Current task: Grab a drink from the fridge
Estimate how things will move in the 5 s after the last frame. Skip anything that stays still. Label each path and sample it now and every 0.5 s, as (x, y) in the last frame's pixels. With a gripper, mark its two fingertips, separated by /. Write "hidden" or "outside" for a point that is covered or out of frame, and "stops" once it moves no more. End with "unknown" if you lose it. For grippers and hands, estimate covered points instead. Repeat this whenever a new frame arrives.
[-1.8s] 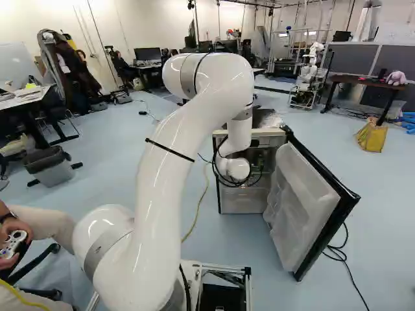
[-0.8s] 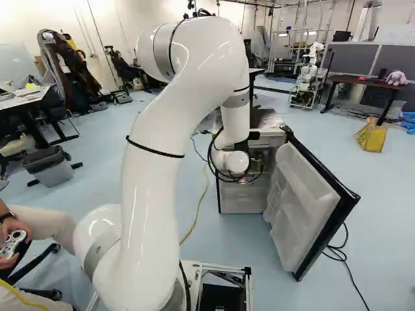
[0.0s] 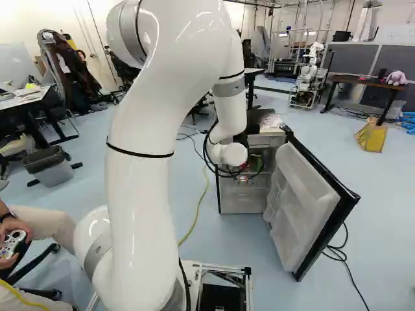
red soda can: (244, 164) (245, 162) (245, 159) (245, 155) (245, 148) (245, 142) (246, 137) (248, 134) (248, 132) (247, 127) (247, 123)
black gripper with orange tips: (239, 163)/(250, 163) (239, 162)/(251, 162) (239, 159)/(251, 159) (239, 154)/(251, 154) (239, 147)/(251, 147) (239, 141)/(251, 141) (240, 136)/(252, 136) (242, 133)/(254, 133) (242, 131)/(254, 131) (241, 127)/(253, 126) (241, 123)/(254, 122)

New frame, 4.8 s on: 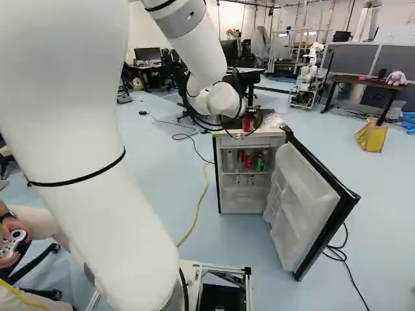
red soda can: (247, 123) (247, 122) (245, 121) (243, 119) (242, 117) (240, 116) (238, 115) (236, 114) (235, 112) stops
black gripper with orange tips: (241, 123)/(254, 122) (241, 122)/(254, 121) (239, 120)/(251, 119) (237, 118)/(249, 118) (236, 117)/(248, 116) (235, 115)/(246, 115) (233, 114)/(244, 114) (231, 113)/(242, 112) (230, 112)/(240, 111) stops

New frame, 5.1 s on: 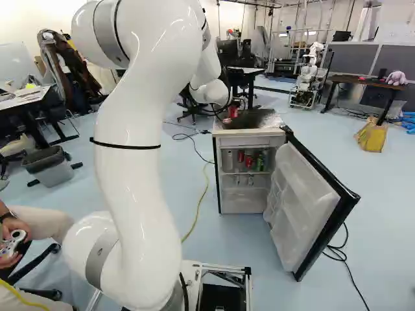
black gripper with orange tips: (228, 110)/(238, 110) (228, 110)/(237, 109) (228, 110)/(237, 109) (228, 112)/(237, 111) (228, 113)/(237, 113) (227, 114)/(238, 114) (226, 115)/(239, 115) (222, 115)/(243, 114) (220, 116)/(243, 115) (218, 118)/(243, 118) (219, 119)/(246, 121)

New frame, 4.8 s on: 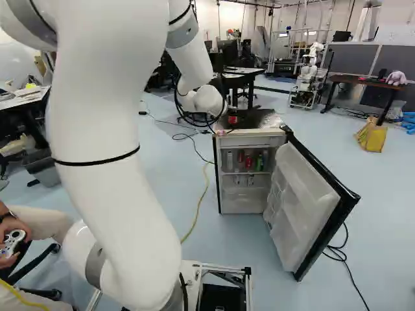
black gripper with orange tips: (217, 119)/(244, 119) (221, 121)/(250, 124) (228, 125)/(258, 131) (236, 129)/(268, 136) (246, 131)/(280, 141) (258, 136)/(295, 148) (272, 139)/(311, 153) (285, 142)/(325, 157) (298, 143)/(338, 161) (309, 146)/(349, 166) (319, 148)/(359, 170)

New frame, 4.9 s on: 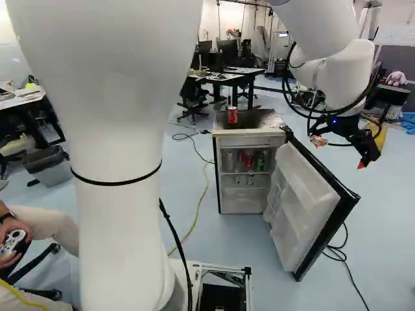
black fridge door with white shelves: (309, 203) (309, 203) (309, 203) (309, 203) (309, 203) (309, 203) (309, 203) (309, 203) (307, 203) (302, 204) (298, 204)
black gripper with orange tips: (317, 148)/(357, 169) (327, 150)/(367, 172) (333, 152)/(370, 176) (336, 156)/(369, 180) (334, 162)/(365, 187) (332, 166)/(362, 191) (330, 169)/(361, 194) (329, 170)/(360, 196) (326, 170)/(356, 197) (321, 170)/(350, 197) (316, 170)/(343, 198)

